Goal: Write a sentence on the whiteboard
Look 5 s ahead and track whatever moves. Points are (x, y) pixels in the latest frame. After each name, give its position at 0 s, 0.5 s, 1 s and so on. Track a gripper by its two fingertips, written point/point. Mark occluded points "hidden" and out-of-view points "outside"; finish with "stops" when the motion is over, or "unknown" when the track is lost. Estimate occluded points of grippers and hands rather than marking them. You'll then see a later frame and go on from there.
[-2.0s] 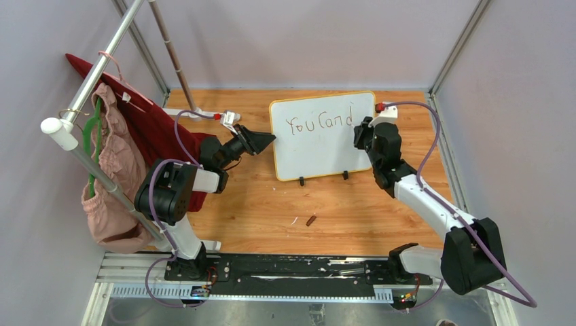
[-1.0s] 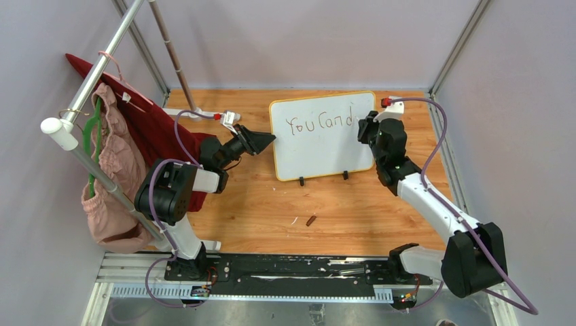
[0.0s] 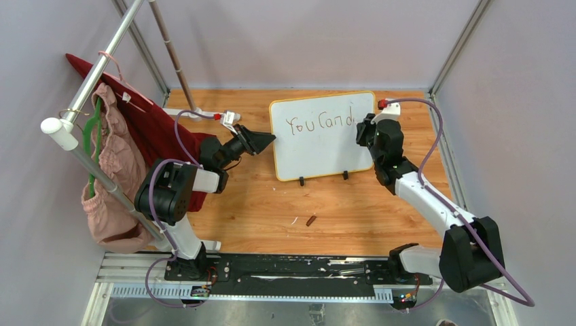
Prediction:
white marker pen: (361, 126) (363, 128) (364, 125) (364, 122) (362, 123) (350, 130) (330, 145) (299, 164) (297, 162) stops
robot's right gripper: (360, 124)/(362, 124) (362, 127)/(364, 127) (364, 122)/(367, 122) (363, 121)/(365, 121) (360, 120)/(362, 121) (361, 124)/(363, 124) (325, 142)/(327, 142) (295, 163)/(296, 162) (295, 156)/(297, 155) stops

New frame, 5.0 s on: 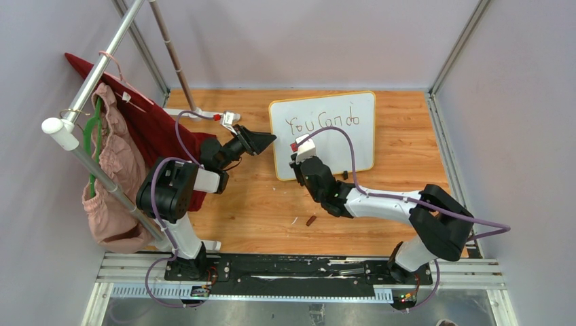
white marker pen: (295, 161) (294, 164) (295, 168) (296, 169) (295, 167) (295, 164) (296, 163) (302, 162) (307, 157) (306, 154) (306, 151)
robot's right gripper: (296, 159)/(298, 158) (295, 163)/(297, 162) (297, 168)/(299, 167) (300, 169)/(302, 168) (299, 167)/(301, 166) (293, 165)/(295, 164) (295, 163)/(297, 162) (300, 161)/(302, 160) (306, 157)/(308, 156) (305, 149)/(307, 149) (304, 151)/(306, 151)

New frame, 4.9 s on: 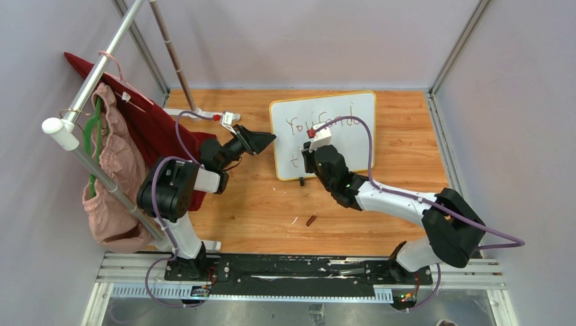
white marker pen: (306, 150) (307, 158) (307, 166) (307, 162) (307, 157) (310, 157) (312, 162) (318, 162) (319, 157) (317, 153) (318, 152)
robot's right gripper: (304, 150)/(306, 150) (305, 159)/(307, 158) (306, 168)/(308, 167) (305, 163)/(307, 163) (305, 159)/(307, 158) (308, 158)/(310, 158) (311, 164)/(313, 163) (315, 161)/(317, 161) (316, 155)/(318, 154) stops

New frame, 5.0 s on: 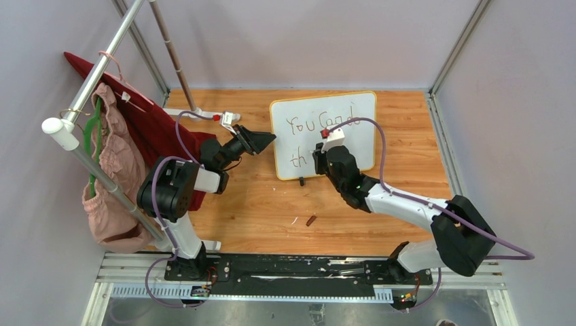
white marker pen: (318, 152) (320, 157) (318, 160) (318, 162) (318, 163) (319, 165) (324, 163) (328, 159) (328, 164) (322, 162) (318, 163)
robot's right gripper: (315, 152)/(317, 152) (318, 155)/(320, 154) (316, 158)/(318, 157) (316, 159)/(318, 159) (316, 160)/(318, 159) (317, 165)/(319, 164) (322, 158)/(324, 157) (328, 157)/(330, 156) (326, 159)/(328, 158) (323, 154)/(325, 153) (318, 157)/(320, 156)

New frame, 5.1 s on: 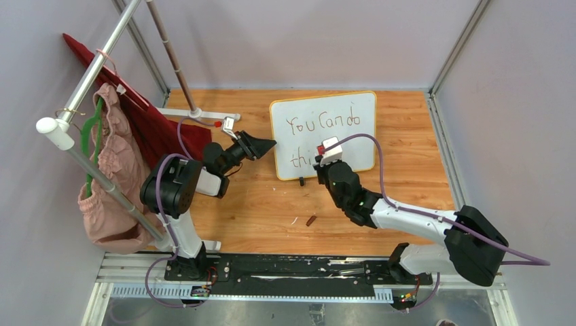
red garment on pink hanger: (153, 131) (160, 137) stops

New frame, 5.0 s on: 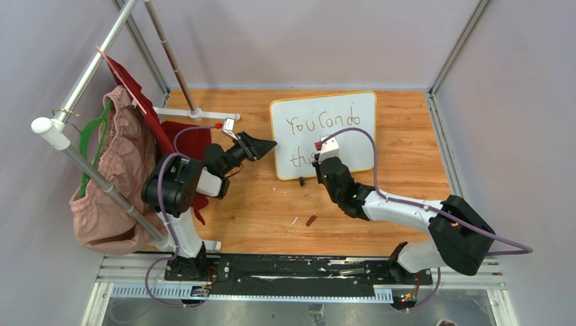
white marker pen: (317, 161) (319, 164) (319, 165) (317, 166) (314, 167) (316, 167) (342, 170) (349, 174) (351, 161) (347, 161) (340, 167)
robot's left gripper: (272, 142)/(276, 141) (272, 142)/(276, 142) (272, 143)/(277, 142) (272, 143)/(277, 142) (272, 143)/(277, 142) (272, 143)/(277, 142) (272, 143)/(277, 142) (262, 139)/(272, 138) (251, 142)/(267, 138) (257, 149)/(271, 144) (261, 151)/(273, 146)
robot's right gripper: (320, 161)/(323, 160) (323, 164)/(325, 163) (322, 166)/(324, 165) (319, 167)/(321, 167) (316, 168)/(318, 167) (316, 166)/(318, 165) (340, 167)/(342, 166) (348, 175)/(351, 174) (352, 149)/(354, 149) (344, 161)/(346, 161) (337, 166)/(339, 165)

